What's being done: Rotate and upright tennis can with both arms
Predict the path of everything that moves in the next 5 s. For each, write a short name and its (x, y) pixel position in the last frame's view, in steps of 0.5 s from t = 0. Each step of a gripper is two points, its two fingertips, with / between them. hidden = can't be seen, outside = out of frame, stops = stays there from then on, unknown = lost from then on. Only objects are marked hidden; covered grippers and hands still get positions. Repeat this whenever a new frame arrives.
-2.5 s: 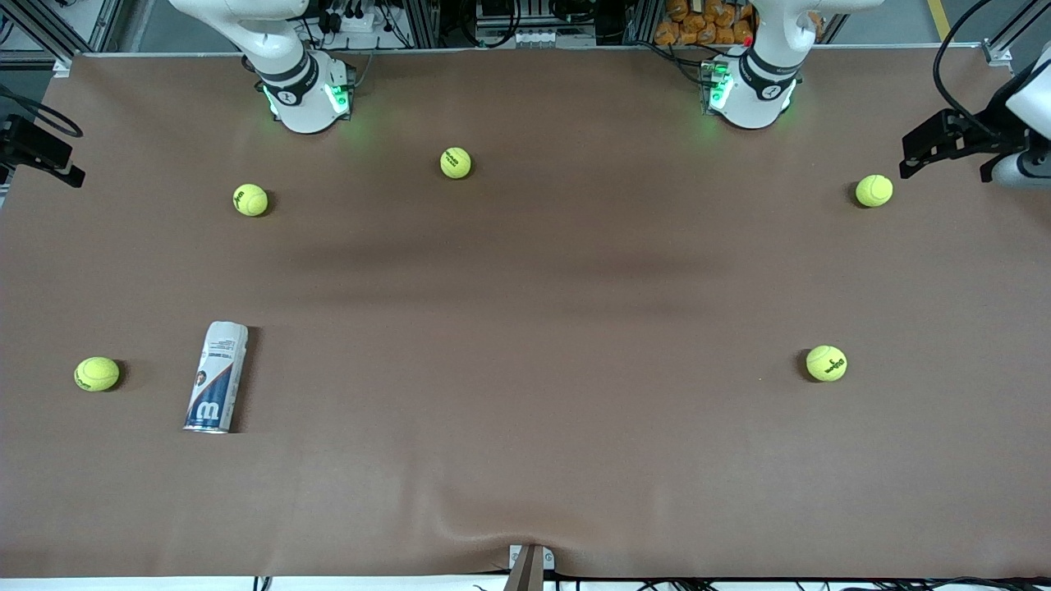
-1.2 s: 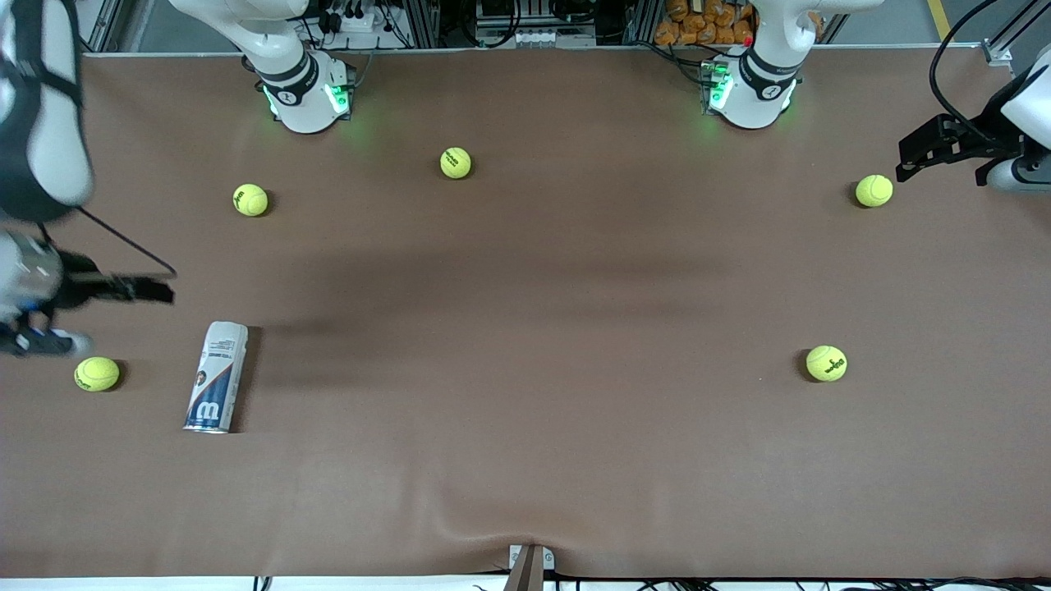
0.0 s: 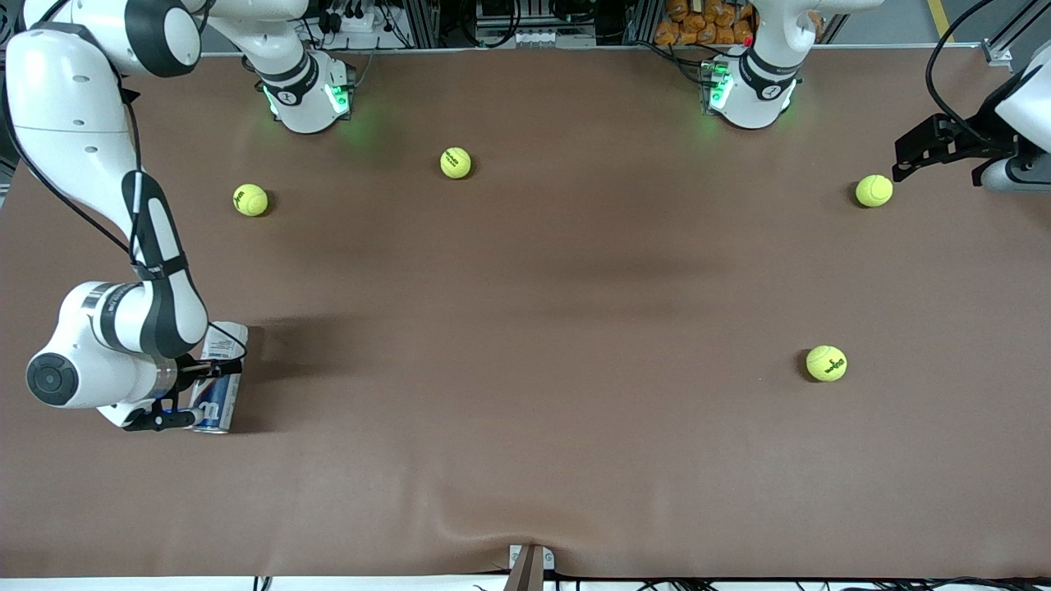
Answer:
white and blue tennis ball can: (217, 378) (217, 381) (218, 385) (236, 395) (320, 397) (485, 340) (517, 313) (530, 310) (532, 315) (533, 325) (535, 342)
robot's left gripper: (897, 177)/(970, 180) (898, 177)/(971, 180) (897, 177)/(970, 180) (897, 177)/(970, 180) (896, 177)/(969, 180) (891, 182)/(963, 185) (881, 187)/(950, 191) (850, 208)/(912, 214) (814, 218)/(868, 230) (793, 247)/(828, 257) (758, 279)/(781, 291)
robot's right gripper: (192, 371)/(235, 367) (199, 372)/(241, 368) (208, 371)/(239, 369) (210, 397)/(244, 386) (298, 409)/(323, 379) (460, 362)/(467, 326) (518, 327)/(511, 296) (525, 330)/(517, 293) (539, 309)/(532, 269) (490, 306)/(499, 259) (345, 343)/(383, 299)

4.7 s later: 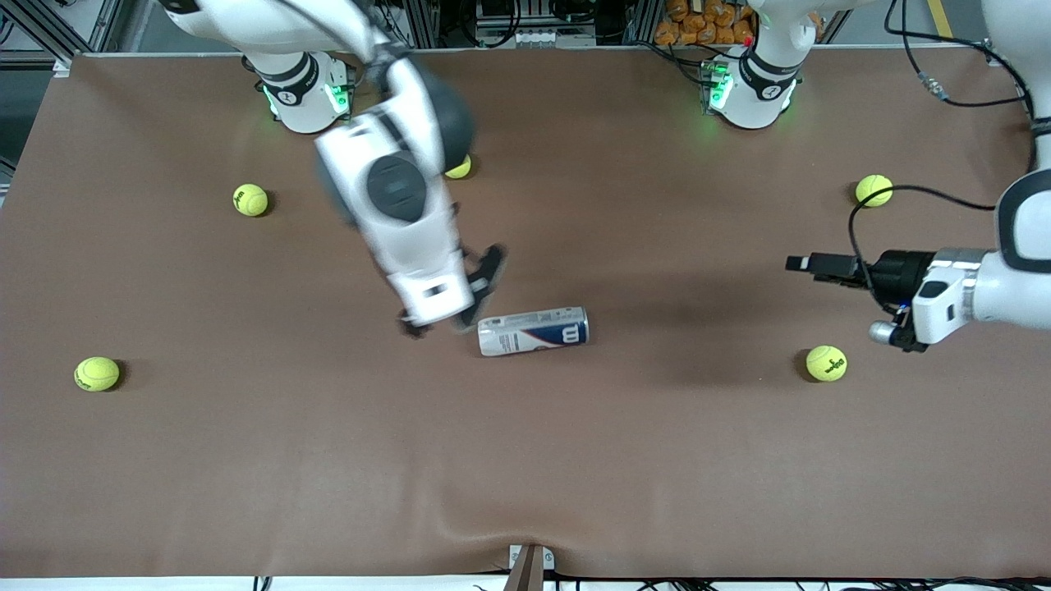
white and blue tennis ball can: (534, 332) (535, 348) (537, 363) (537, 364) (537, 364) (537, 364) (537, 364) (537, 364) (537, 366) (517, 362) (505, 342)
robot's left gripper: (788, 262)/(815, 272) (736, 289)/(758, 301) (699, 313)/(719, 322) (665, 339)/(683, 343) (610, 345)/(629, 348) (598, 349)/(611, 354) (585, 349)/(596, 353) (576, 353)/(583, 355) (577, 356)/(578, 357) (560, 357)/(561, 357) (534, 332)/(535, 332)
robot's right gripper: (428, 325)/(451, 277) (287, 345)/(332, 304) (136, 325)/(193, 296) (66, 288)/(129, 267) (56, 221)/(123, 211) (34, 195)/(99, 192) (29, 186)/(96, 185) (18, 188)/(88, 188) (5, 197)/(77, 199) (16, 197)/(84, 204) (19, 202)/(86, 209)

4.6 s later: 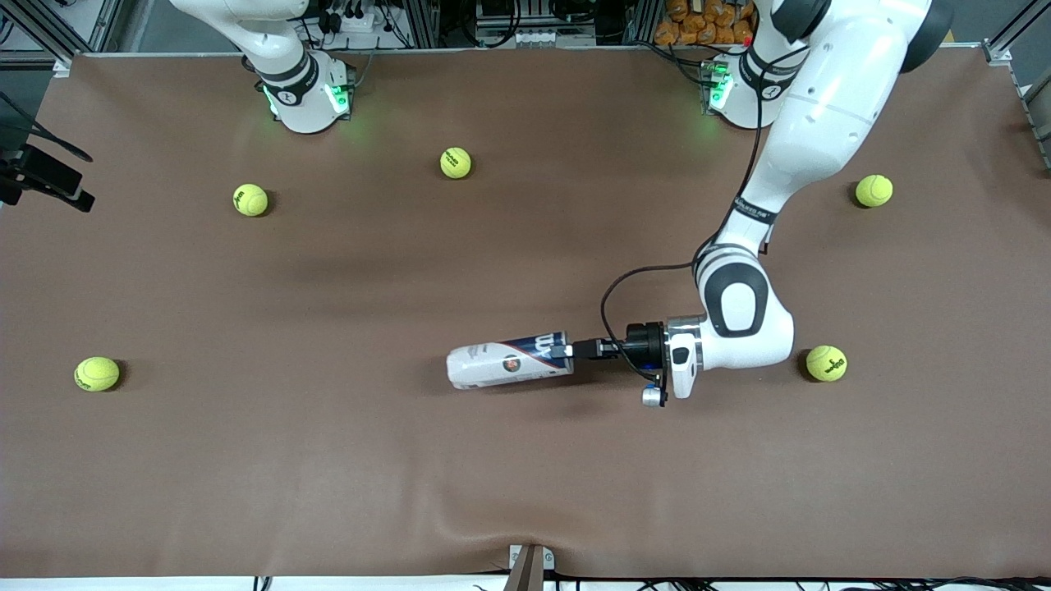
white and blue tennis ball can: (511, 361) (503, 336) (518, 319) (527, 286) (534, 259) (536, 256) (537, 253) (538, 251) stops
robot's left gripper: (550, 353)/(551, 353) (535, 329)/(536, 329) (533, 314)/(536, 314) (517, 283)/(519, 282) (521, 236)/(524, 236) (522, 227)/(526, 226) (524, 234)/(527, 233) (518, 243)/(521, 242) (510, 241)/(515, 240) (501, 245)/(523, 240) (490, 240)/(528, 231)

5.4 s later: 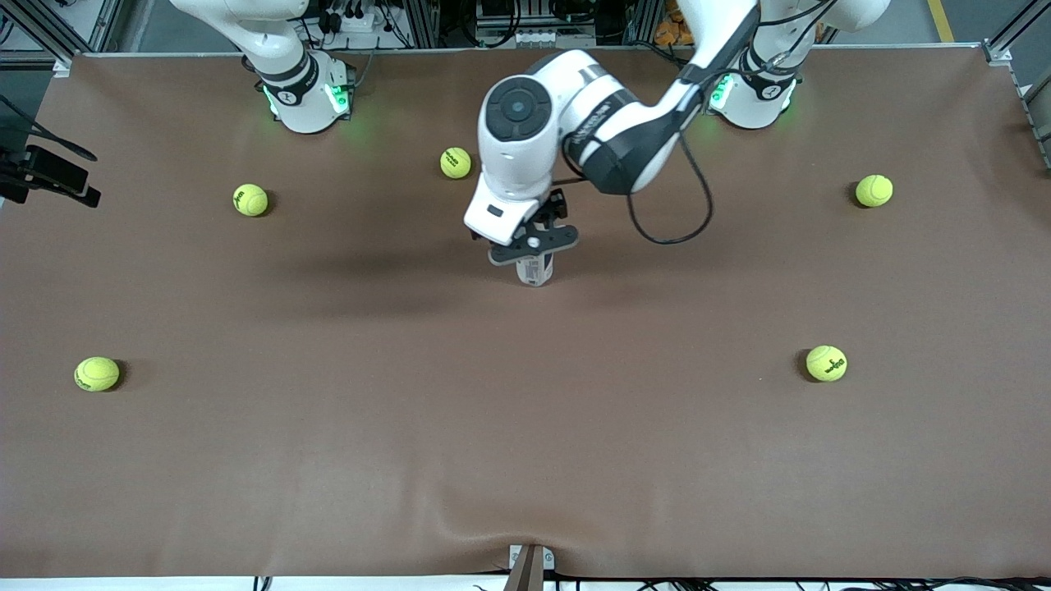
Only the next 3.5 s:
robot's left gripper: (492, 238)/(542, 225) (558, 268)/(611, 250) (662, 294)/(719, 278) (766, 297)/(827, 287) (885, 237)/(956, 238) (882, 194)/(951, 195) (904, 206)/(973, 207) (910, 208)/(980, 209)

